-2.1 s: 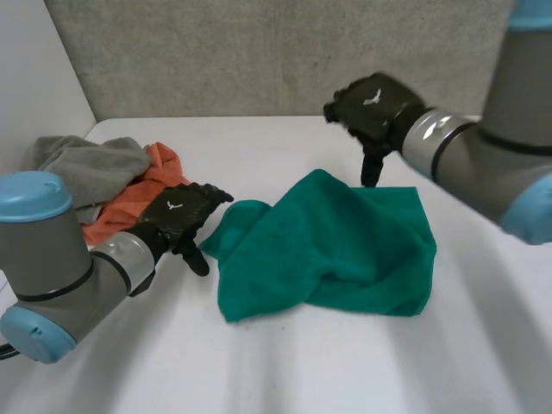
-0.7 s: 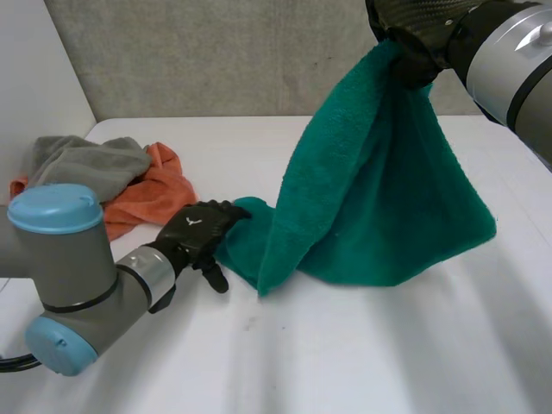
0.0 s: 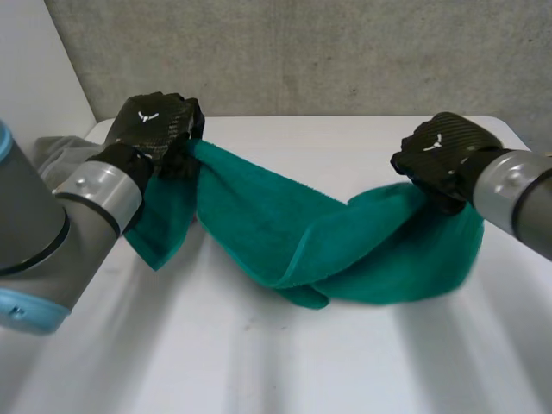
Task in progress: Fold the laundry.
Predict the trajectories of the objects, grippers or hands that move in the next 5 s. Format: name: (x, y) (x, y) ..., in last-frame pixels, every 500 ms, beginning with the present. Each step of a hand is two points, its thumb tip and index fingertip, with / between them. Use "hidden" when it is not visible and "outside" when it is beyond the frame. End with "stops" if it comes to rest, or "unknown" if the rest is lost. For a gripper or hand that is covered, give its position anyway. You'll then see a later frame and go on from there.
green towel: (310, 235) (289, 60) (300, 256) (300, 256) (301, 255) (310, 252) (324, 247) (326, 245) (332, 240) (320, 155) (310, 163)
left robot hand: (190, 168)/(198, 142) (179, 71)/(185, 47) (200, 261)/(217, 200) (169, 265)/(188, 197) (152, 278)/(171, 214) (160, 291)/(178, 237) (168, 296)/(185, 256) (168, 267)/(180, 246) (151, 229)/(160, 204) (184, 143)/(195, 117) (183, 214)/(199, 178)
right robot hand: (427, 197)/(399, 168) (428, 71)/(414, 39) (429, 284)/(386, 223) (385, 270)/(349, 216) (373, 270)/(343, 237) (425, 250)/(405, 225) (477, 248)/(462, 221) (485, 241)/(469, 216) (524, 226)/(488, 190) (485, 116)/(467, 78) (476, 189)/(454, 149)

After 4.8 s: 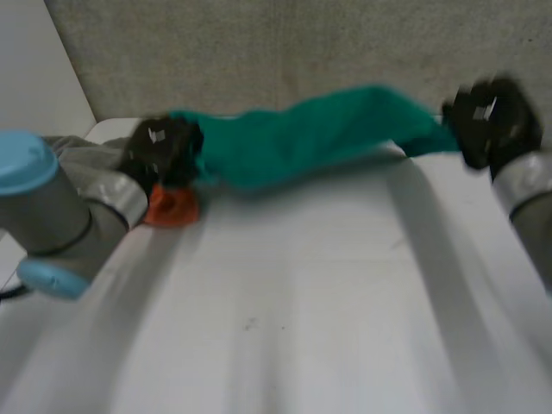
green towel: (312, 136) (307, 204) (306, 219) (308, 219) (316, 226) (324, 235) (325, 238) (321, 238) (317, 236) (314, 235) (372, 247)
left robot hand: (185, 179)/(198, 150) (180, 268)/(200, 221) (173, 288)/(184, 243) (163, 274)/(178, 241) (170, 248)/(187, 214) (182, 219)/(199, 182) (183, 202)/(200, 159) (177, 193)/(193, 144) (169, 199)/(189, 139) (166, 225)/(192, 155) (162, 221)/(187, 147)
right robot hand: (473, 162)/(449, 121) (481, 230)/(460, 191) (483, 250)/(461, 211) (489, 258)/(463, 217) (476, 237)/(454, 202) (458, 208)/(442, 182) (459, 224)/(441, 187) (472, 268)/(447, 209) (475, 285)/(448, 217) (474, 288)/(451, 231) outside

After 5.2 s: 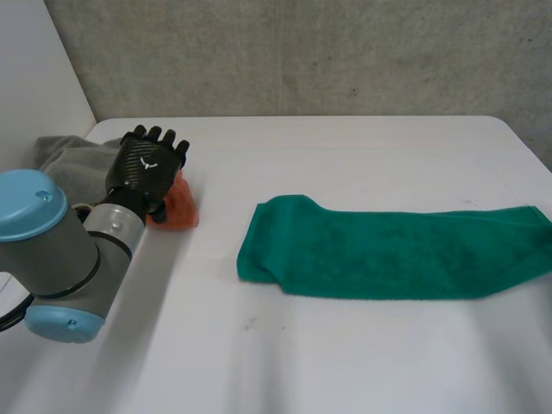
green towel: (395, 251) (328, 244) (328, 248) (321, 251) (314, 254) (314, 254) (314, 254) (310, 254) (321, 230) (459, 183) (517, 178)
left robot hand: (160, 220)/(185, 144) (159, 223)/(185, 145) (256, 212)/(284, 129) (246, 213)/(271, 129) (236, 214)/(258, 130) (281, 284)/(299, 212) (267, 225)/(296, 145) (285, 229)/(336, 148) (287, 231)/(339, 150) (287, 235)/(340, 152) (285, 243)/(338, 162)
right robot hand: outside (272, 237)/(252, 214) (377, 263)/(350, 192) (357, 257)/(332, 185) (337, 250)/(313, 177) (359, 277)/(340, 217) (379, 271)/(365, 200) (345, 313)/(340, 245) (356, 242)/(356, 203) (487, 189)/(495, 162) outside

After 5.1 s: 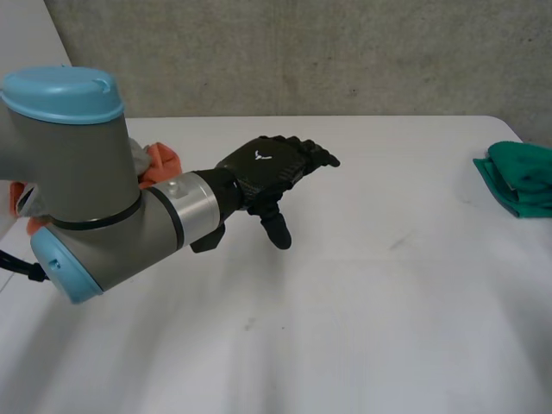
grey towel: (83, 176) (83, 176) (82, 173) (135, 172) (222, 211) (243, 236) (242, 235) (257, 215) (281, 199) (322, 213) (328, 220)
left robot hand: (285, 245)/(337, 164) (205, 180)/(235, 97) (132, 167)/(146, 111) (171, 185)/(180, 151) (238, 219)/(258, 154) (206, 230)/(232, 166) (177, 217)/(203, 182) (179, 204)/(198, 163) (190, 192)/(207, 136) (249, 194)/(272, 140) (287, 229)/(300, 198)
right robot hand: outside (390, 187)/(361, 123) (373, 243)/(339, 177) (376, 275)/(340, 204) (404, 251)/(370, 176) (372, 286)/(336, 217) (321, 320)/(288, 269) (354, 250)/(327, 213) (390, 193)/(363, 156) (395, 189)/(357, 142) (388, 178)/(349, 131)

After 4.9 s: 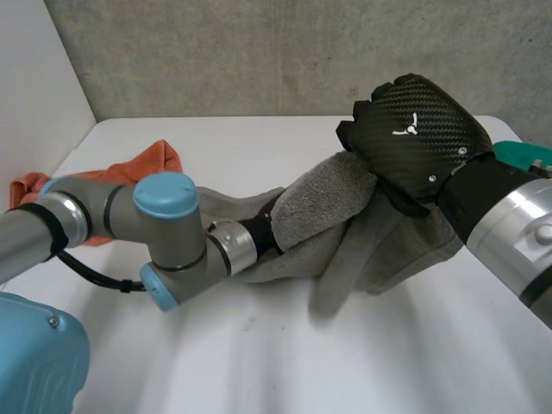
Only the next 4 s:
grey towel: (332, 231) (313, 177) (295, 123) (276, 69) (283, 179) (290, 224) (296, 250) stops
left robot hand: (295, 243)/(309, 211) (253, 173)/(264, 143) (211, 103)/(219, 75) (169, 33)/(174, 7) (186, 189)/(200, 151) (193, 222)/(215, 185) (195, 238)/(223, 201) (177, 242)/(205, 200) (146, 244)/(172, 200)
right robot hand: (386, 188)/(345, 140) (396, 136)/(367, 95) (407, 85)/(389, 49) (418, 33)/(411, 4) (400, 186)/(378, 145) (406, 237)/(380, 195) (410, 274)/(382, 233) (425, 275)/(392, 223) (438, 274)/(408, 232)

